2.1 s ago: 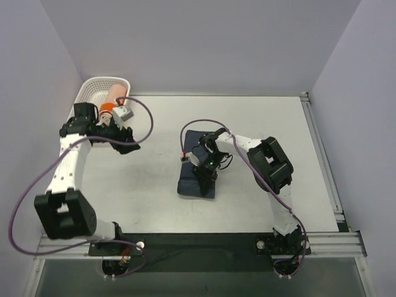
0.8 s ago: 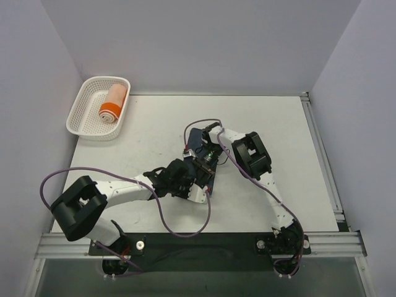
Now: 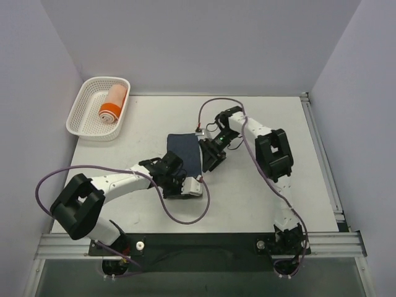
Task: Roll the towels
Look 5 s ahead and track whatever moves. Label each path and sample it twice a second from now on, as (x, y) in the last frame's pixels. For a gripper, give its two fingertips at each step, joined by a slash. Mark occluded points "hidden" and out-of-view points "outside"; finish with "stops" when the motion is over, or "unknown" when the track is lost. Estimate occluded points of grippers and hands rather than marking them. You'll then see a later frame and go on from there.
dark blue towel: (184, 166) (181, 164) (180, 163) (179, 159) (179, 158) (180, 158) (182, 163) (184, 169) (188, 173) stops
robot's left gripper: (179, 194)/(179, 197) (175, 190)/(175, 191) (175, 187)/(176, 187) (177, 182)/(177, 182) (177, 181)/(178, 181) (173, 173)/(175, 175) (152, 133)/(156, 139) (117, 94)/(133, 108) (165, 153)/(168, 171) (179, 181)/(177, 198) (180, 193)/(179, 197)
robot's right gripper: (204, 171)/(209, 170) (229, 167)/(235, 160) (208, 190)/(210, 178) (185, 188)/(187, 176) (187, 184)/(187, 177) (186, 186)/(186, 180) (187, 191)/(187, 186) (187, 194)/(188, 191) (188, 196)/(189, 196) (189, 195)/(190, 196) (189, 190)/(192, 192)

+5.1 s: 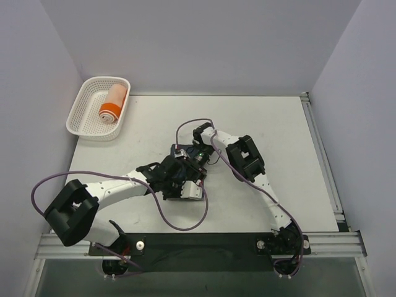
robot's left gripper: (180, 194)/(179, 197) (178, 191)/(177, 194) (177, 190)/(177, 191) (178, 188)/(178, 189) (178, 187)/(178, 188) (164, 164)/(166, 167) (138, 142)/(142, 148) (171, 168)/(170, 181) (183, 178)/(180, 186) (181, 177)/(177, 193) (181, 175)/(178, 191)
robot's right gripper: (189, 188)/(192, 189) (210, 160)/(215, 158) (213, 170)/(217, 163) (191, 193)/(192, 180) (188, 191)/(189, 184) (187, 187)/(187, 184) (187, 184)/(187, 183) (188, 182)/(188, 182) (188, 181)/(188, 181) stops

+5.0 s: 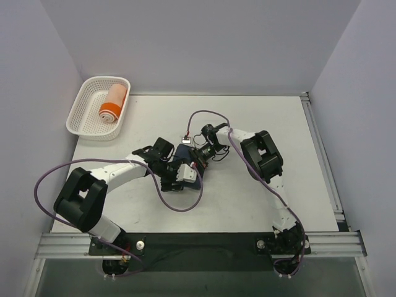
dark blue towel: (187, 168) (187, 168) (187, 168) (187, 170) (186, 171) (185, 172) (185, 174) (182, 175) (181, 176) (181, 180) (183, 185)
robot's left gripper: (181, 175)/(178, 191) (183, 170)/(180, 186) (184, 176)/(182, 183) (183, 182)/(182, 187) (184, 181)/(184, 183) (183, 184)/(184, 185) (183, 186)/(184, 186) (172, 176)/(175, 178) (116, 112)/(127, 123) (132, 135)/(143, 150) (175, 179)/(172, 195)
robot's right gripper: (189, 179)/(189, 178) (189, 179)/(189, 178) (189, 178)/(190, 177) (199, 150)/(204, 150) (223, 153)/(231, 144) (194, 188)/(196, 172) (192, 188)/(191, 178) (189, 186)/(189, 182) (187, 187)/(187, 183) (186, 191)/(187, 190) (187, 194)/(189, 194)

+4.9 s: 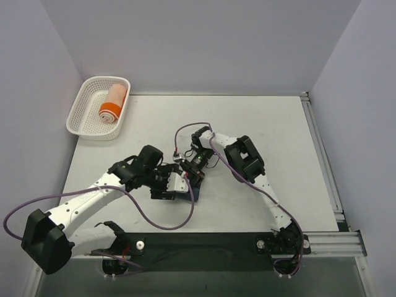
dark blue towel: (183, 185) (184, 187) (183, 187) (181, 188) (181, 185) (182, 184) (182, 183) (182, 182) (179, 178) stops
robot's left gripper: (172, 177)/(170, 195) (179, 183)/(175, 196) (178, 189)/(177, 194) (178, 189)/(177, 193) (177, 185)/(177, 187) (180, 181)/(180, 183) (180, 181)/(180, 182) (179, 180)/(180, 182) (163, 135)/(165, 143) (132, 130)/(137, 141) (164, 175)/(160, 191)
robot's right gripper: (187, 193)/(188, 194) (188, 192)/(189, 193) (188, 183)/(193, 186) (210, 153)/(221, 151) (220, 168)/(230, 158) (205, 192)/(208, 174) (191, 191)/(190, 173) (188, 184)/(188, 181) (185, 184)/(185, 179) (183, 181)/(184, 180) (182, 181)/(183, 181)

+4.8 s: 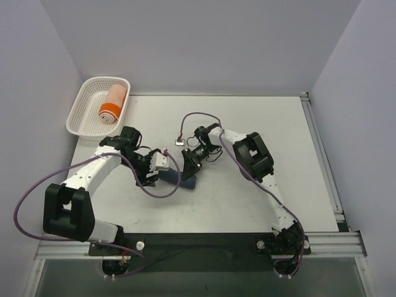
dark blue towel: (177, 178) (177, 180) (179, 181) (179, 181) (180, 180) (177, 171) (155, 140) (132, 109) (101, 95) (92, 97) (94, 98)
robot's left gripper: (157, 169)/(155, 185) (173, 177)/(168, 193) (177, 172)/(172, 187) (183, 169)/(178, 184) (184, 175)/(179, 185) (185, 175)/(181, 184) (173, 173)/(173, 181) (127, 103)/(132, 106) (82, 88)/(89, 88) (88, 96)/(95, 96) (90, 96)/(97, 97)
robot's right gripper: (183, 181)/(183, 181) (183, 182)/(184, 183) (183, 182)/(185, 183) (183, 182)/(185, 183) (184, 181)/(185, 183) (187, 178)/(190, 181) (212, 158)/(220, 163) (223, 154)/(232, 158) (223, 155)/(232, 159) (224, 160)/(233, 165) (224, 162)/(234, 166)

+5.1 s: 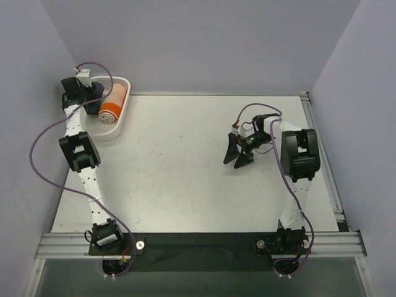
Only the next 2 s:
robot's left gripper: (91, 98)/(97, 98) (91, 98)/(98, 98) (83, 91)/(100, 91) (68, 63)/(89, 66) (124, 136)/(140, 139)
robot's right gripper: (224, 163)/(235, 167) (224, 163)/(235, 168) (224, 162)/(235, 167) (229, 150)/(240, 152) (239, 158)/(254, 157)

